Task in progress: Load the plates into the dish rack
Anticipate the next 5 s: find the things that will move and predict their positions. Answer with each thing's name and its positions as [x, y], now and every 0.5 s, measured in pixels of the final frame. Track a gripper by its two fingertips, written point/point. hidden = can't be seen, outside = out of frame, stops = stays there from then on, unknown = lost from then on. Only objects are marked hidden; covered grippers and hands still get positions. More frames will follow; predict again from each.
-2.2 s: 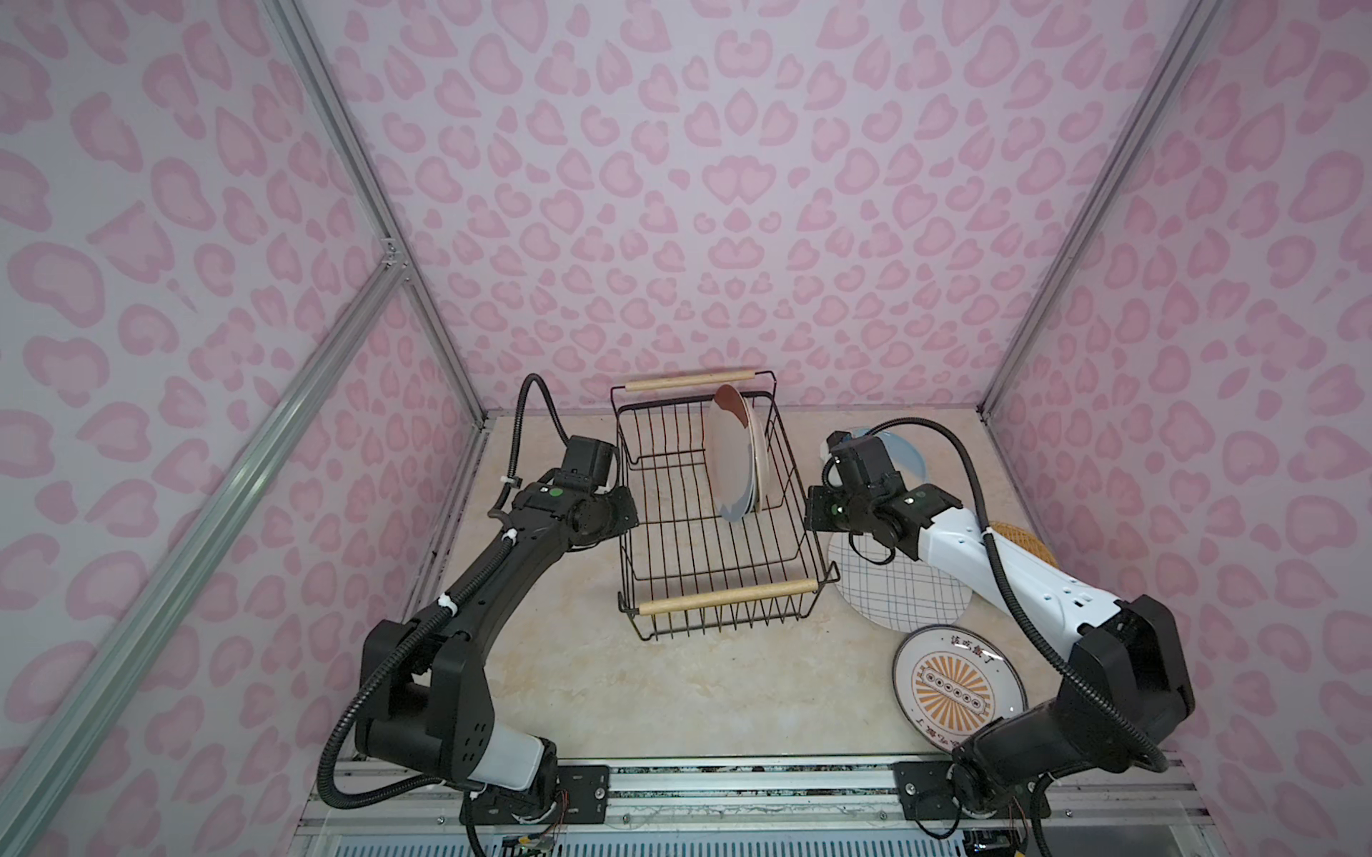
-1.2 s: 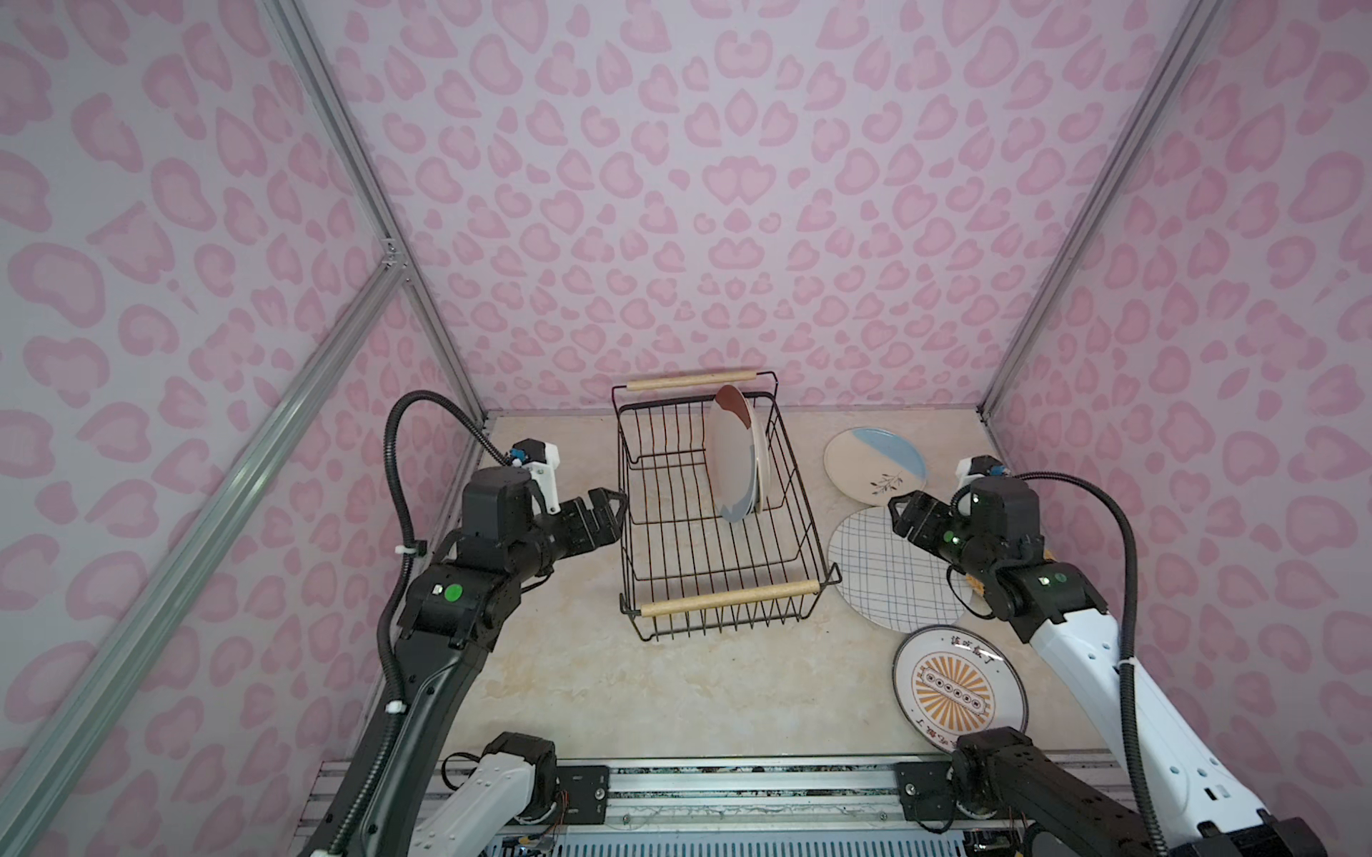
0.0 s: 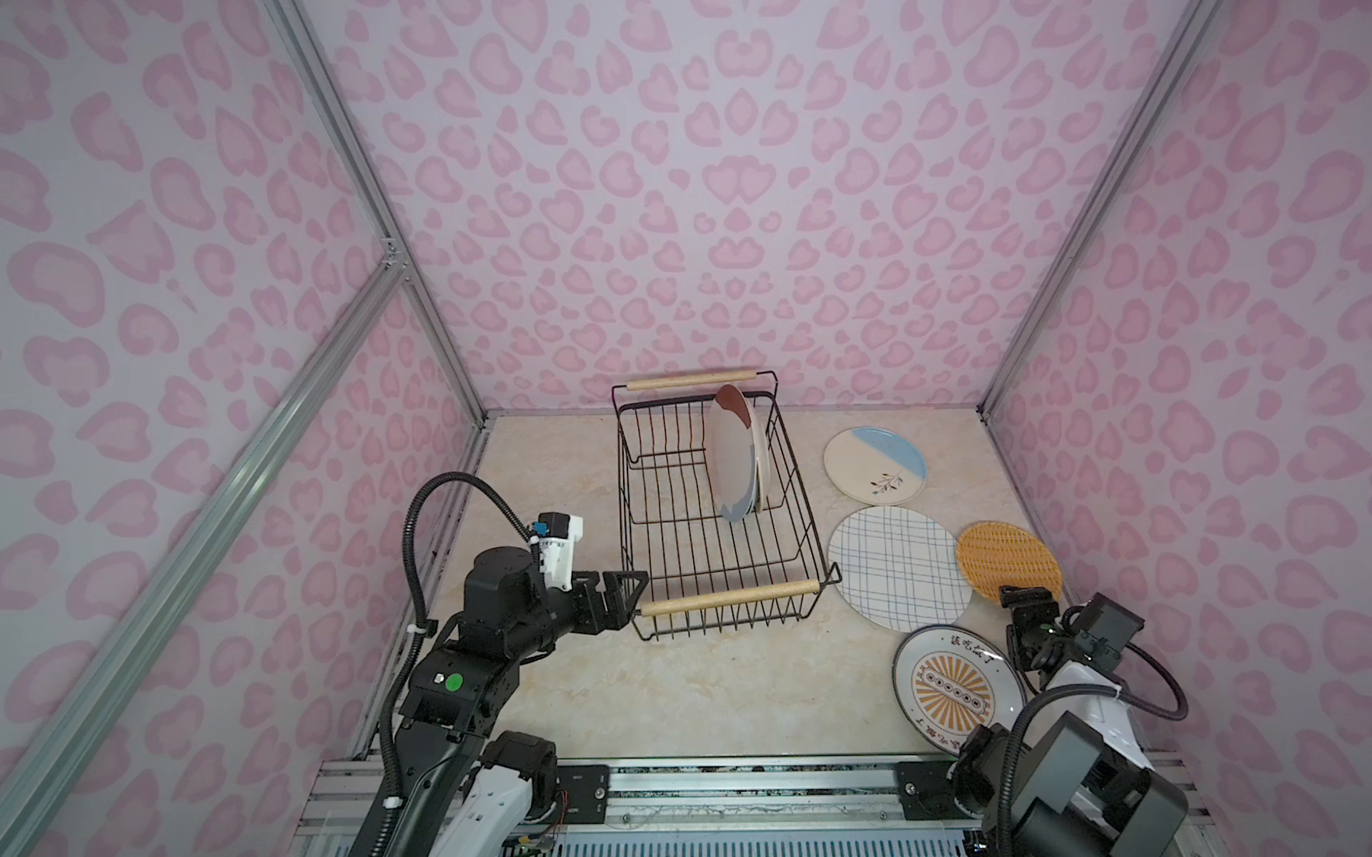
orange woven plate: [1008, 563] [1008, 563] [1007, 561] [1006, 548] [1005, 518] [971, 439] [863, 409] [771, 428] [720, 452] stops
robot's left gripper: [600, 576]/[646, 576] [597, 575]/[643, 576] [596, 575]/[643, 575] [594, 574]/[641, 574] [593, 574]/[640, 573] [593, 574]/[640, 573] [609, 566]/[652, 559] [647, 477]/[667, 441] [684, 455]/[691, 416] [701, 439]/[702, 423] [695, 440]/[695, 435]
robot's right gripper: [1003, 588]/[1009, 629] [1004, 589]/[1006, 625] [1003, 581]/[1002, 606] [997, 588]/[996, 590] [1006, 553]/[1006, 555] [994, 471]/[995, 473] [890, 443]/[893, 443] [786, 455]/[789, 453] [769, 469]/[771, 467] [768, 475]/[771, 472] [765, 484]/[795, 460]

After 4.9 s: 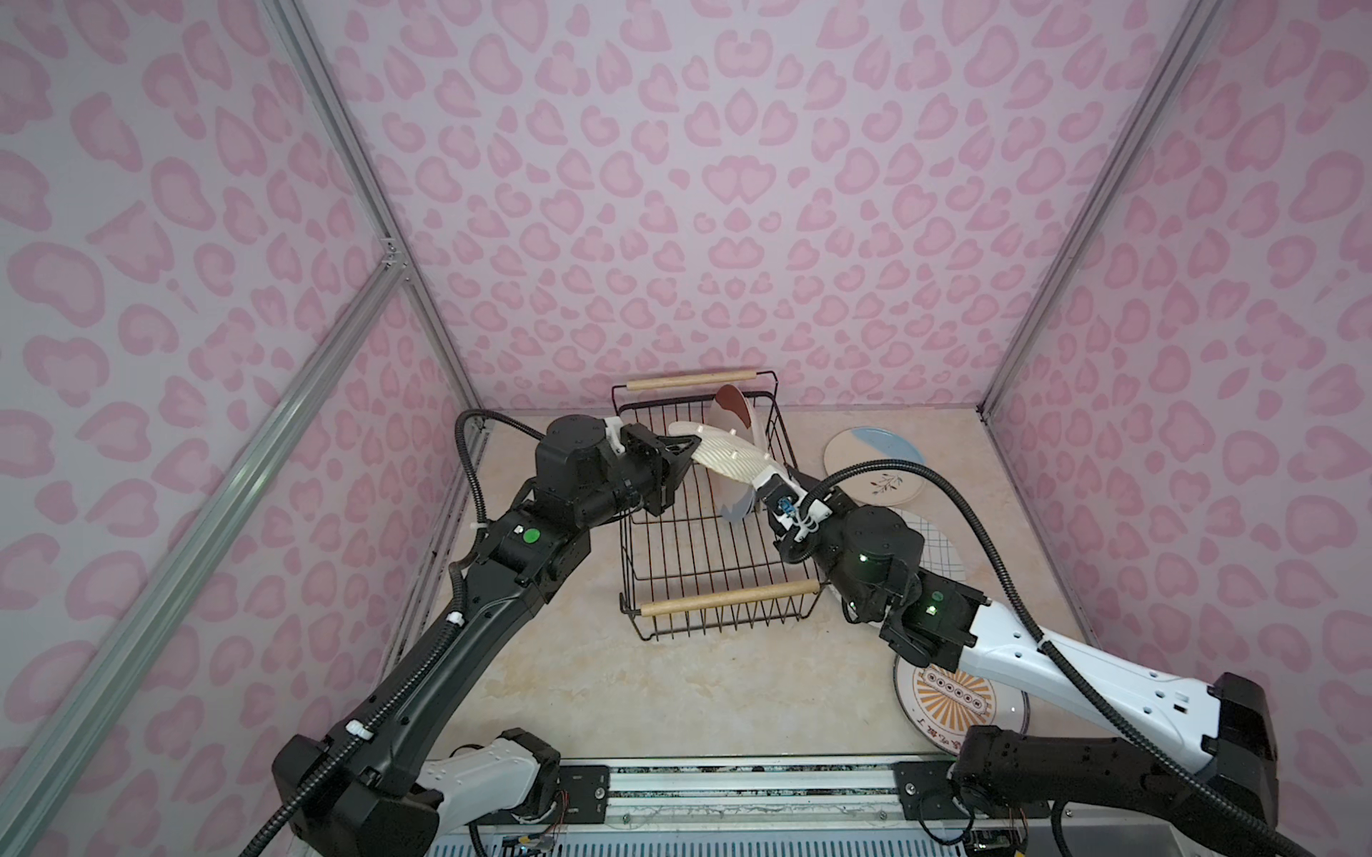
orange woven plate: [720, 452] [684, 420] [687, 433] [698, 449] [705, 461] stops
robot's left gripper: [697, 443]/[697, 438] [664, 419]/[666, 416] [686, 431]/[691, 431] [699, 439]/[703, 438] [706, 449]/[710, 448] [705, 457]/[709, 456] [705, 461]/[718, 458] [707, 461]/[726, 456] [712, 458]/[732, 453] [708, 453]/[729, 447] [656, 437]/[683, 428]
robot's right gripper: [765, 484]/[786, 465] [816, 484]/[863, 461] [864, 497]/[914, 494] [868, 505]/[918, 504] [871, 506]/[920, 505] [869, 506]/[918, 505] [869, 506]/[918, 505] [870, 506]/[919, 505] [870, 506]/[918, 505] [870, 506]/[918, 505] [887, 504]/[932, 513]

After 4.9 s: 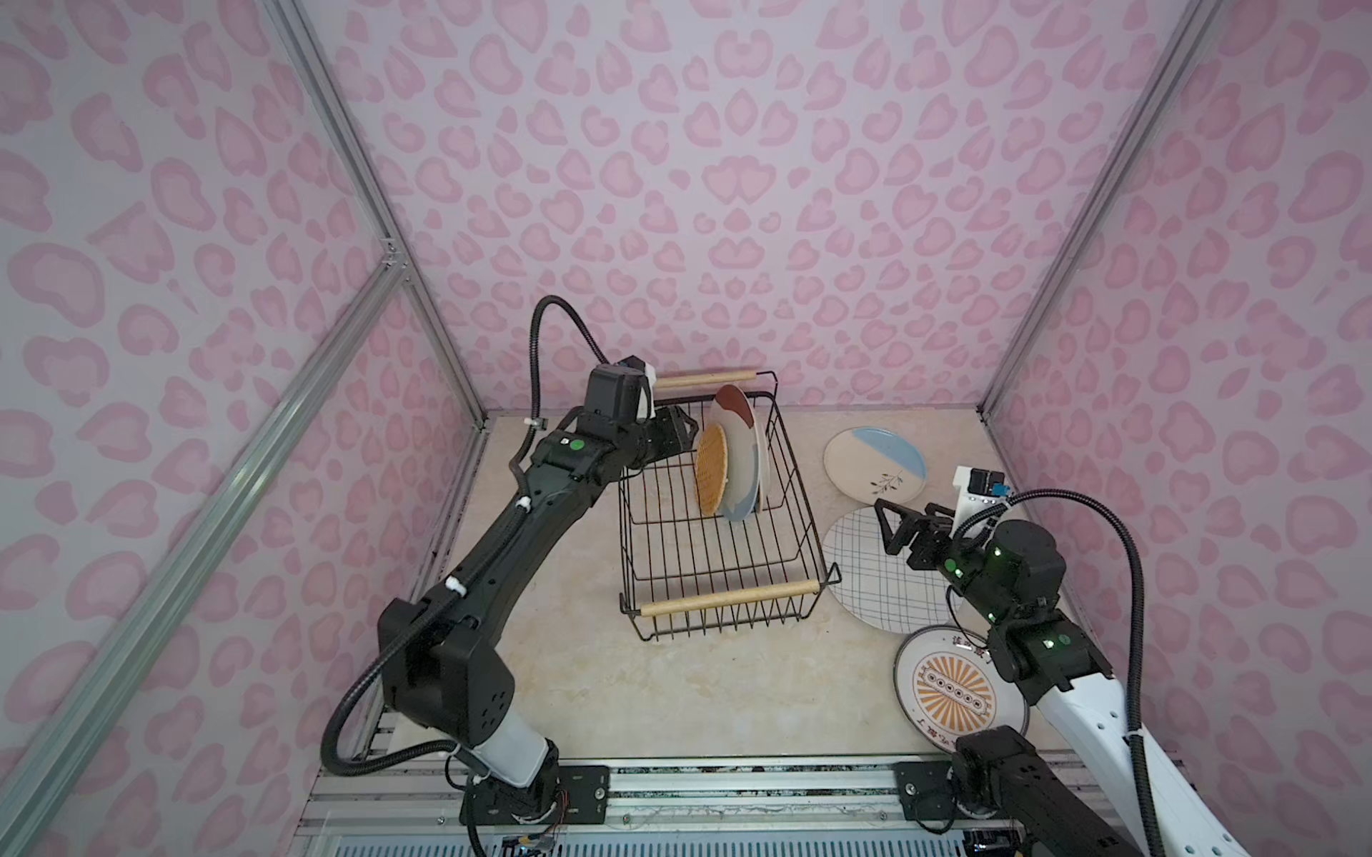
white plate with orange sunburst: [960, 692] [960, 692] [960, 692] [959, 692] [931, 694] [915, 694] stops
robot's left gripper: [675, 433]/[698, 425] [623, 486]/[663, 481] [625, 519]/[666, 516] [627, 522]/[667, 519] [627, 522]/[667, 519] [630, 524]/[670, 521] [732, 571]/[769, 583] [784, 596]/[829, 616] [865, 594]/[916, 614] [877, 579]/[929, 593] [828, 570]/[876, 575]
robot's right gripper: [879, 501]/[926, 506] [922, 543]/[963, 574] [1000, 611]/[1034, 670] [1006, 660]/[1033, 726] [982, 654]/[1003, 716] [965, 629]/[988, 687] [965, 615]/[993, 670] [958, 607]/[987, 659] [953, 603]/[983, 653] stops

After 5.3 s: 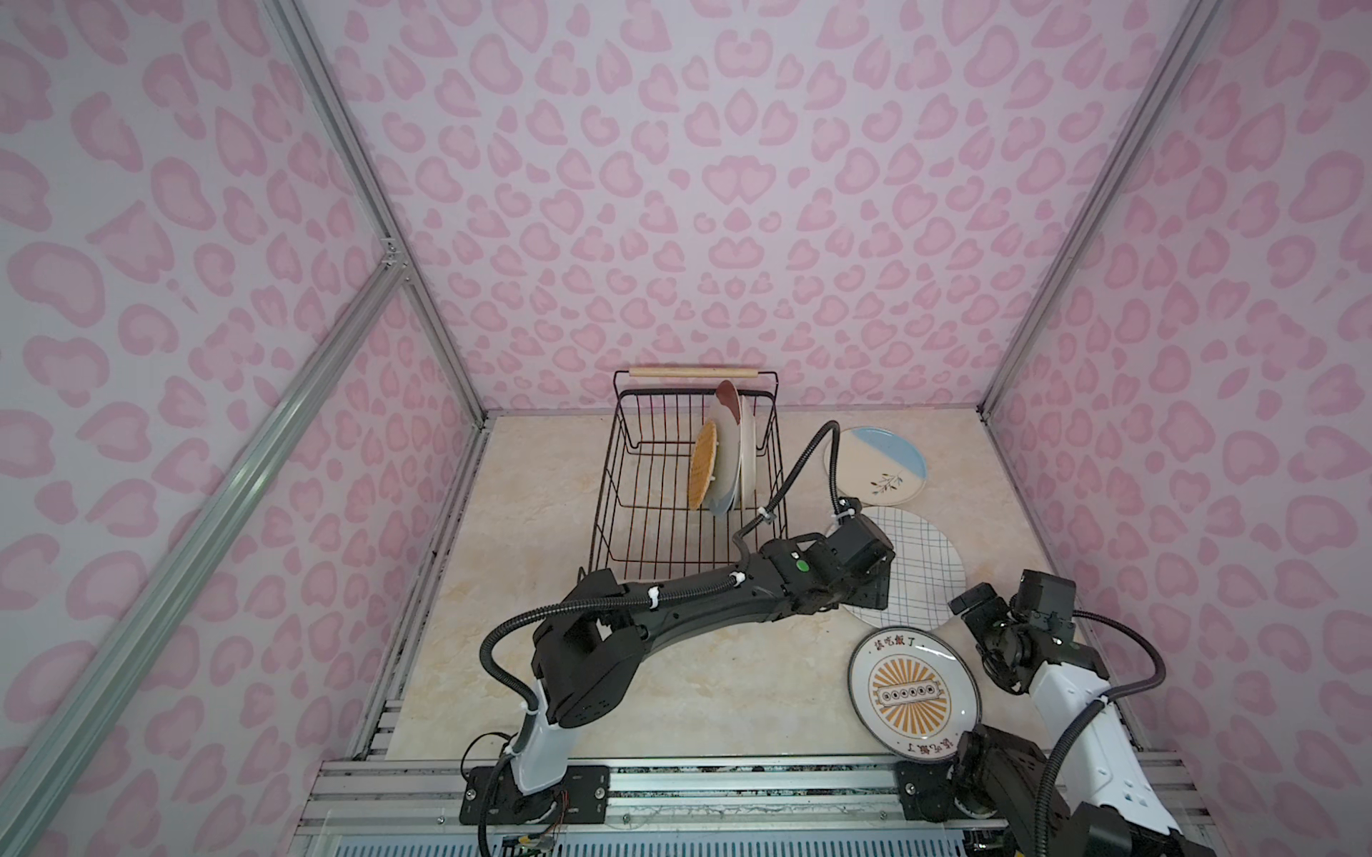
white plate with orange sunburst: [913, 694] [913, 694] [913, 694] [913, 694] [922, 691] [933, 673] [920, 612] [867, 532] [798, 458] stops
robot's left gripper: [840, 574]/[888, 582] [847, 649]/[890, 669] [844, 671]/[885, 689] [849, 674]/[883, 684] [863, 677]/[871, 679] [887, 647]/[890, 647] [874, 593]/[878, 594] [807, 485]/[811, 485] [737, 458]/[740, 457] stops
robot's right gripper: [957, 601]/[990, 653] [958, 611]/[990, 664] [953, 617]/[984, 669] [950, 618]/[981, 669] [950, 616]/[981, 667] [960, 590]/[990, 641] [983, 545]/[1013, 592] [982, 507]/[1010, 545] [886, 474]/[905, 489] [849, 463]/[857, 470] [853, 467]/[854, 468]

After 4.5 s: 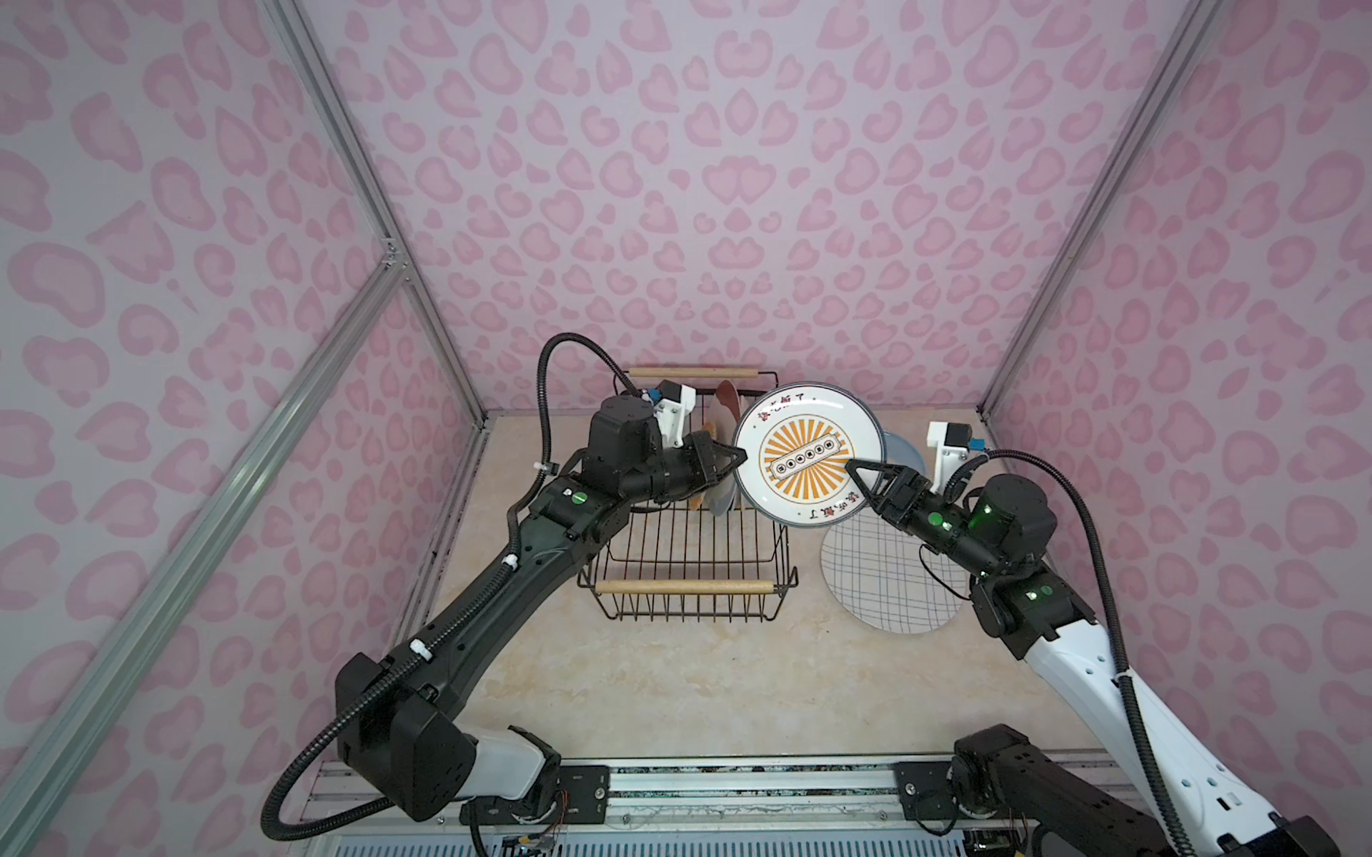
white plate with orange sunburst: [808, 454] [806, 460] [811, 470] [826, 479] [828, 484] [826, 482] [794, 476] [756, 454] [723, 439] [708, 452] [710, 458]
black wire dish rack: [690, 495] [690, 495] [690, 495] [690, 495] [692, 495] [703, 499] [731, 505] stops
robot's left gripper: [743, 456]/[745, 455] [741, 462]/[743, 461] [690, 469]/[723, 457] [552, 530]/[603, 507] [579, 571]/[624, 546] [608, 578]/[655, 561] [659, 594]/[707, 582] [605, 577]/[659, 563] [563, 553]/[624, 555] stops
robot's right gripper: [849, 463]/[857, 470] [853, 467]/[854, 468] [861, 476]/[863, 477] [875, 484]/[877, 485] [878, 491]/[880, 492] [878, 483]/[879, 484] [847, 473]/[849, 474] [796, 444]/[799, 444] [749, 420]/[752, 420] [729, 430]/[731, 429] [725, 439]/[727, 438]

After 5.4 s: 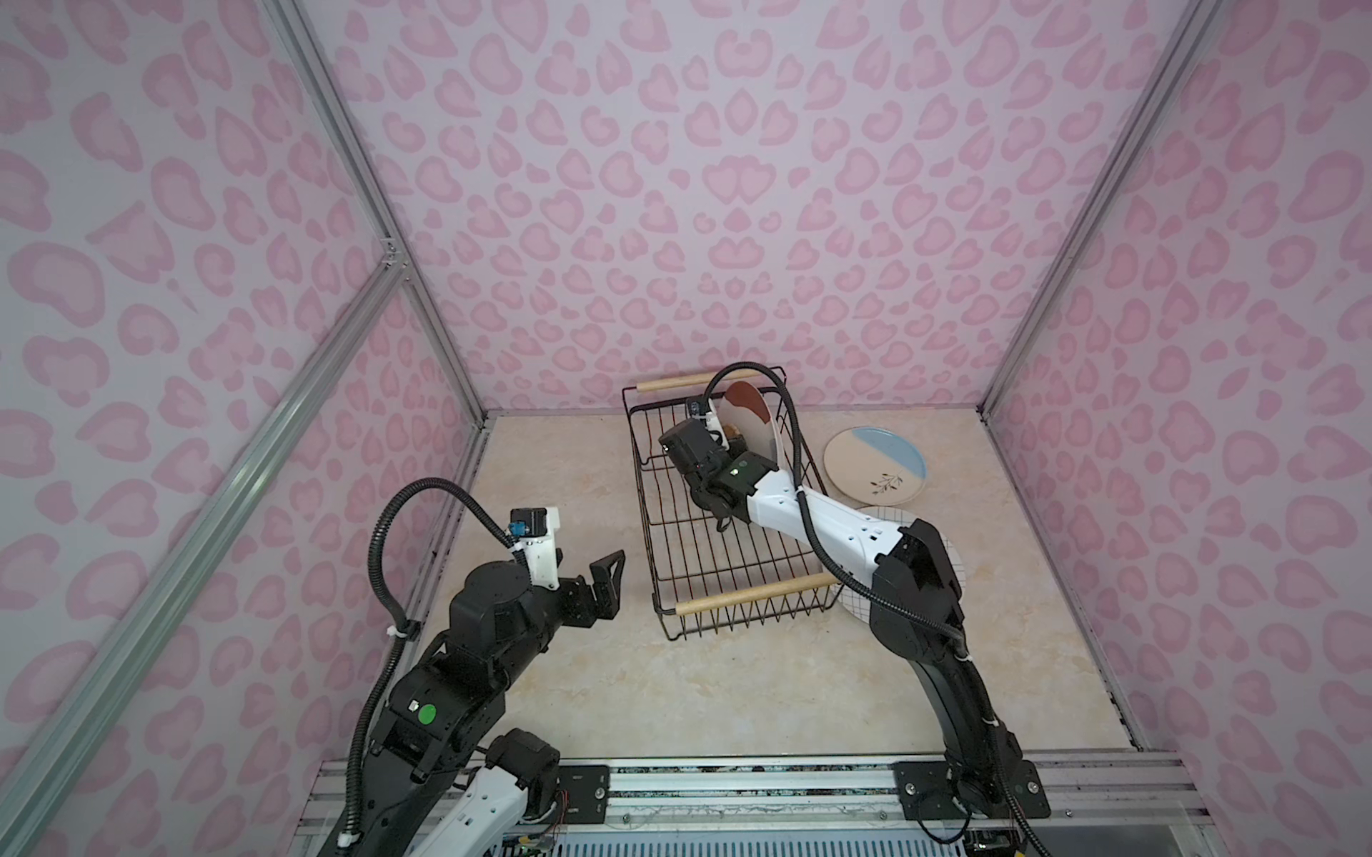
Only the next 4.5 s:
robot's left gripper: [563, 551]/[622, 554] [562, 551]/[622, 553] [563, 551]/[622, 553] [563, 551]/[621, 552] [563, 551]/[622, 552] [576, 552]/[632, 558] [604, 554]/[654, 569] stops
robot's right gripper: [724, 445]/[727, 445] [723, 447]/[727, 446] [714, 454]/[725, 451] [713, 449]/[736, 444] [730, 433]/[775, 426] [881, 483]/[934, 491] [938, 568]/[972, 604] [934, 595]/[950, 635] [922, 585]/[931, 617] [916, 585]/[921, 603]

